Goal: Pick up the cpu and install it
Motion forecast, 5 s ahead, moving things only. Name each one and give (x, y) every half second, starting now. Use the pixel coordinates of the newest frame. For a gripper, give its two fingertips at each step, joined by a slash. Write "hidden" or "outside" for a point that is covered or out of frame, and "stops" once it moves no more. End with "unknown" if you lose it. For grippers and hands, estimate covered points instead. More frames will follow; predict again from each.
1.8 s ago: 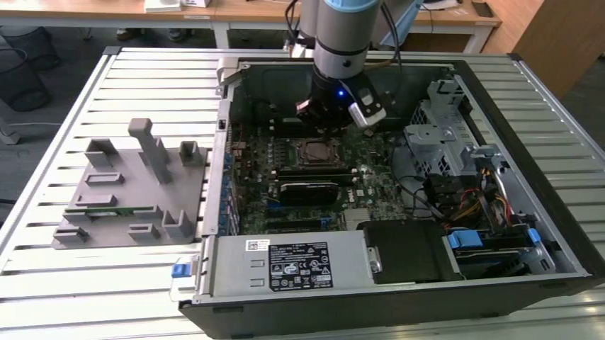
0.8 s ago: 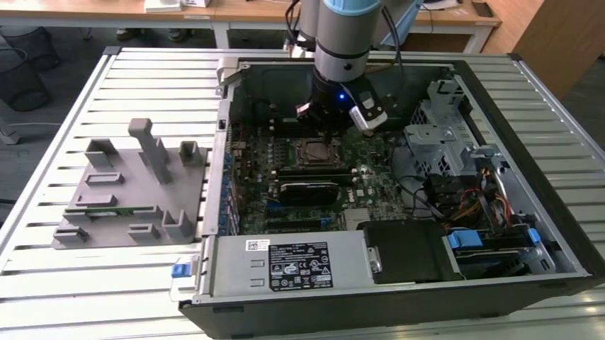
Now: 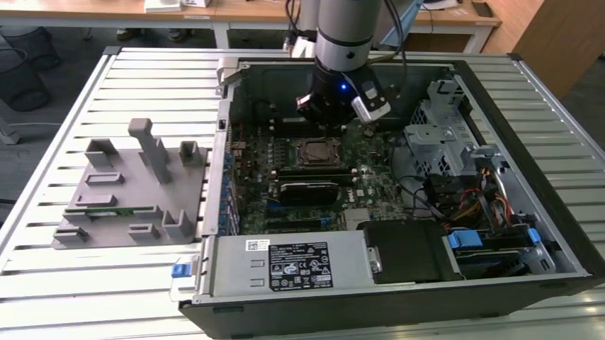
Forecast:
gripper: (326, 137)/(326, 137) (327, 137)/(326, 137) (327, 140)/(327, 140) (328, 143)/(327, 143) (328, 147)/(328, 147) (329, 148)/(328, 148) (329, 149)/(329, 149) (330, 153)/(329, 153) (330, 156)/(330, 156) (330, 159)/(329, 159) (324, 160)/(323, 160)

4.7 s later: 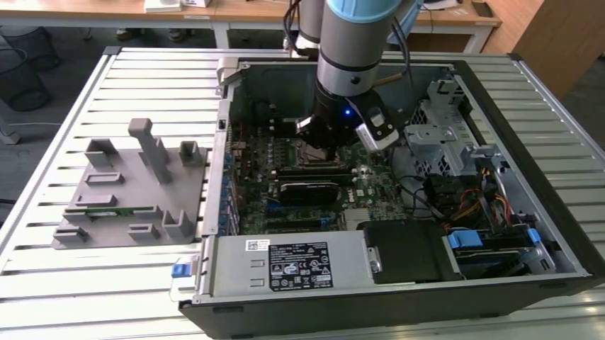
gripper: (328, 159)/(327, 159) (321, 161)/(321, 161) (315, 162)/(315, 162) (313, 163)/(313, 163) (311, 164)/(311, 164) (311, 163)/(310, 163) (310, 164)/(309, 164) (306, 165)/(306, 165) stops

